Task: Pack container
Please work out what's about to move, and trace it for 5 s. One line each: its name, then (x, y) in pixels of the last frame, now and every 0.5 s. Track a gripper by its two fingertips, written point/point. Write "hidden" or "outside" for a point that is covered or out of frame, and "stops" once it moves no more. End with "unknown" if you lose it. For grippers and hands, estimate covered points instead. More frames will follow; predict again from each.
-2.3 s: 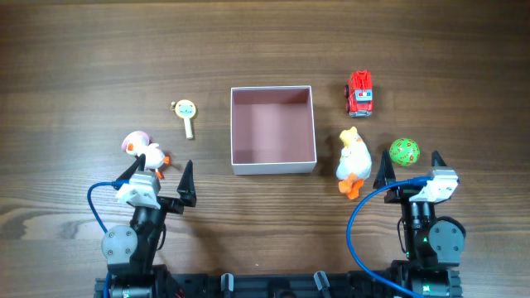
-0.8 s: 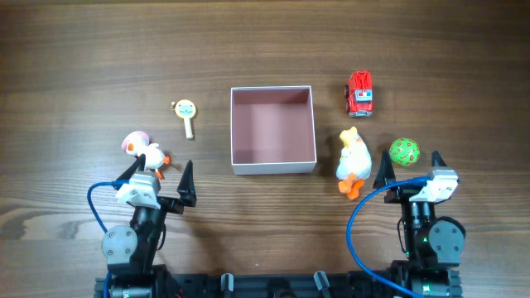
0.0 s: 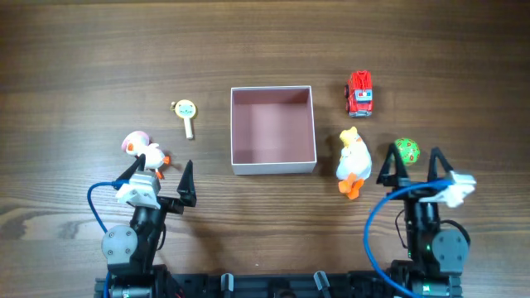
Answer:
robot's right gripper: (397, 148)/(435, 150) (433, 148)/(470, 142) (405, 35)/(453, 32) (377, 40)/(419, 41) (368, 76)/(409, 75) (341, 88)/(383, 77) (346, 90)/(387, 87) (356, 80)/(396, 80) (353, 81)/(392, 82) (343, 73)/(382, 70) (340, 81)/(377, 75)

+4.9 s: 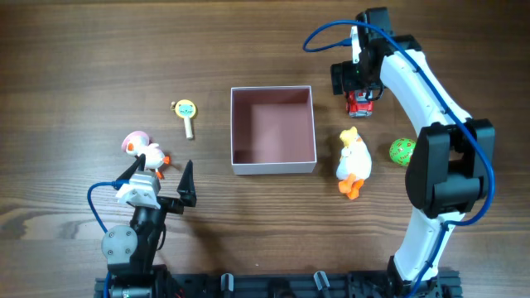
red toy fire truck: (359, 94) (359, 94) (359, 94) (359, 94) (361, 92) (366, 84) (371, 77) (344, 82) (295, 101) (288, 112) (289, 114)
robot's right gripper: (339, 81)/(377, 76) (344, 83)/(382, 79) (346, 85)/(382, 82) (349, 83)/(372, 81) (351, 82)/(369, 81) (354, 86)/(371, 85) (364, 67)/(382, 66) (338, 62)/(358, 63) (281, 90)/(302, 90) (278, 93)/(297, 94) (284, 101)/(301, 99)

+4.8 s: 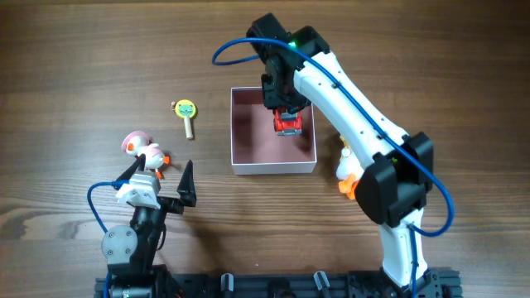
robot's right gripper: (278, 100)/(296, 98) (289, 95)/(307, 94) (286, 95)/(304, 94) (286, 101)/(303, 100) (283, 101)/(306, 99) (281, 100)/(306, 98) (292, 100)/(292, 99) (274, 105)/(274, 105) (273, 98)/(275, 98) (274, 98)/(276, 97) (278, 94)/(281, 93)

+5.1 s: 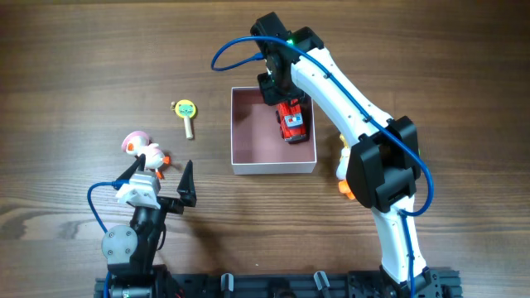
red toy fire truck: (291, 121) (292, 122) (293, 123) (295, 129) (296, 135) stops
robot's right gripper: (279, 94)/(281, 93) (279, 95)/(281, 95) (281, 100)/(282, 100) (282, 102)/(284, 101) (286, 100)/(288, 99) (289, 92)/(291, 92) (297, 93)/(297, 93) (297, 98)/(297, 98) (298, 99)/(298, 99) (297, 100)/(297, 100) (298, 104)/(299, 104)

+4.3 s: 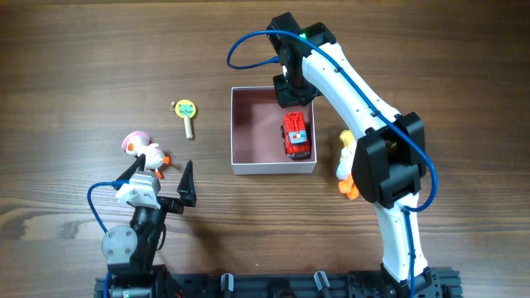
robot's right gripper: (297, 99)/(297, 99) (298, 104)/(298, 104) (297, 107)/(297, 106) (299, 112)/(299, 111) (301, 114)/(302, 114) (303, 117)/(304, 117) (303, 111)/(303, 111) (283, 109)/(283, 109) (283, 119)/(284, 119) (292, 118)/(292, 118) (288, 116)/(288, 116)

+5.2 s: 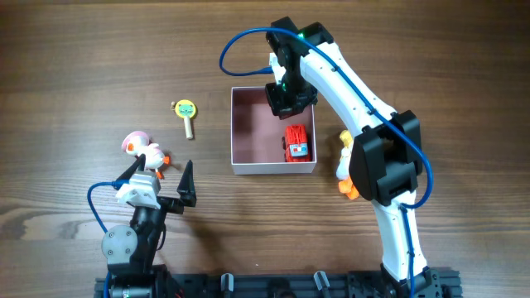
robot's right gripper: (282, 114)/(282, 114) (285, 124)/(285, 124) (293, 123)/(293, 123) (290, 124)/(290, 124) (281, 129)/(282, 129) (289, 132)/(289, 132) (290, 132)/(290, 131) (283, 105)/(284, 105) (328, 68)/(360, 67) (355, 101)/(402, 102) (358, 143)/(398, 147)

